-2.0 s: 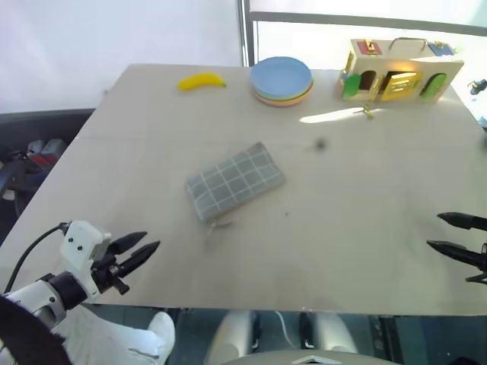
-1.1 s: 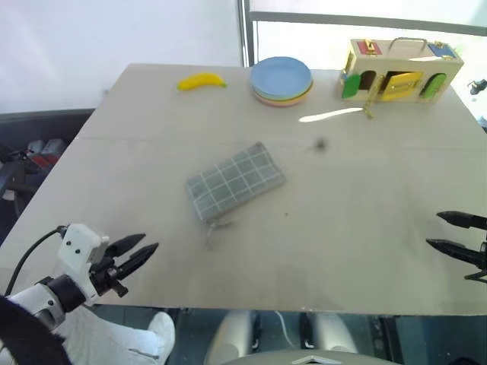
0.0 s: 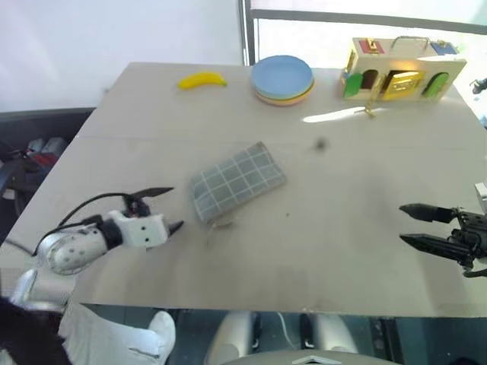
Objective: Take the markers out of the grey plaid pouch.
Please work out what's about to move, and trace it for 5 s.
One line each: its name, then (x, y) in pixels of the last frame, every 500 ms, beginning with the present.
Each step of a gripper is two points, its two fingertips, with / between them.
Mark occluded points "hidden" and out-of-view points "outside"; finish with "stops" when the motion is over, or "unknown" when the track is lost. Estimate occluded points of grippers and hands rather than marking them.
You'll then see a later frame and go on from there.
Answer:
grey plaid pouch: (237, 182) (245, 178) (258, 173) (278, 171) (299, 169) (302, 166) (302, 165) (302, 164) (301, 164) (299, 167) (304, 168)
left gripper: (174, 188)/(184, 221) (224, 185)/(225, 208) (243, 187)/(240, 195) (258, 182)/(257, 187) (274, 177)/(274, 180) (275, 176)/(276, 179) (273, 175)/(275, 178) (272, 174)/(273, 177) (272, 173)/(273, 176) (275, 169)/(279, 172) (275, 170)/(279, 173)
right gripper: (399, 208)/(399, 236) (401, 205)/(404, 237) (388, 188)/(388, 222) (342, 172)/(338, 212) (297, 156)/(288, 202) (282, 169)/(282, 182) (276, 172)/(278, 176) (273, 170)/(273, 174) (281, 162)/(280, 167) (330, 131)/(328, 135) (377, 128)/(376, 132)

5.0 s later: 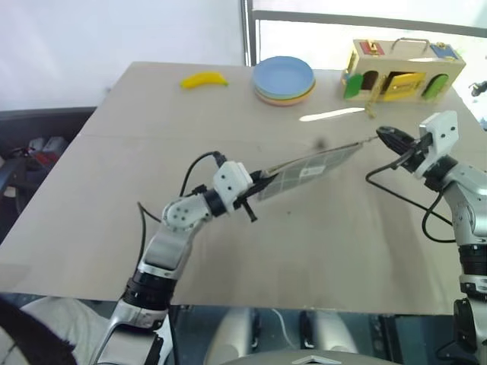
grey plaid pouch: (304, 168) (302, 170) (304, 169) (314, 173) (323, 173) (336, 182) (335, 196) (328, 193) (327, 193) (329, 189) (333, 186)
black and red marker: hidden hidden hidden hidden (326, 176) (335, 186) (336, 201) hidden hidden (340, 184) (349, 164)
left gripper: (275, 170)/(279, 173) (277, 171)/(280, 174) (283, 170)/(286, 173) (288, 173)/(291, 176) (291, 175)/(293, 179) (307, 186)/(309, 189) (308, 198)/(310, 202) (306, 194)/(308, 198) stops
right gripper: (377, 128)/(376, 132) (358, 122)/(344, 140) (334, 147)/(332, 151) (310, 165)/(310, 169) (314, 165)/(316, 174) (320, 177)/(323, 191) (319, 189)/(323, 205) (309, 190)/(313, 201) (314, 191)/(316, 196) (326, 185)/(327, 191) (338, 167)/(338, 177)

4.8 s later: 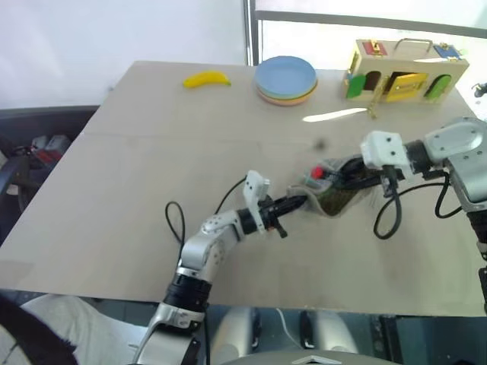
grey plaid pouch: (331, 187) (335, 183) (329, 178) (322, 176) (328, 182) (327, 183) (329, 186) (325, 191) (322, 191) (325, 189) (327, 187)
black and red marker: (343, 177) (358, 145) (396, 167) (423, 218) (421, 229) stops
green highlighter: (327, 201) (329, 195) (323, 187) (318, 186) (323, 190) hidden hidden hidden hidden hidden (352, 174)
left gripper: (306, 195)/(308, 198) (307, 194)/(310, 197) (301, 192)/(303, 194) (295, 192)/(297, 194) (299, 194)/(302, 197) (300, 193)/(302, 196) (304, 195)/(306, 198) stops
right gripper: (334, 177)/(334, 186) (344, 152)/(344, 163) (387, 171)/(386, 184) (421, 202)/(422, 225) (380, 174)/(377, 207) (349, 178)/(347, 192) (325, 188)/(326, 194) (311, 191)/(320, 204) (306, 196)/(311, 203) (325, 187)/(328, 194) (359, 169)/(361, 176)

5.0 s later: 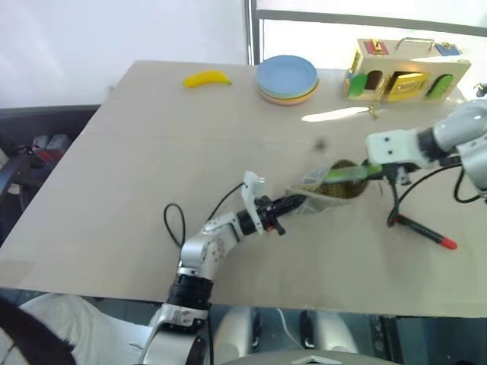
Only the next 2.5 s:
grey plaid pouch: (327, 187) (310, 176) (296, 167) (250, 163) (242, 170) (242, 179)
green highlighter: (352, 174) (417, 189) (407, 201) (411, 204) (408, 202) (406, 202)
left gripper: (304, 195)/(307, 198) (286, 186)/(288, 189) (273, 178)/(275, 181) (226, 173)/(230, 179) (195, 169)/(215, 186) (169, 250)/(186, 263)
right gripper: (359, 169)/(361, 176) (429, 186)/(427, 200) (427, 189)/(419, 220) (389, 198)/(380, 226) (397, 209)/(388, 230) (419, 236)/(409, 261)

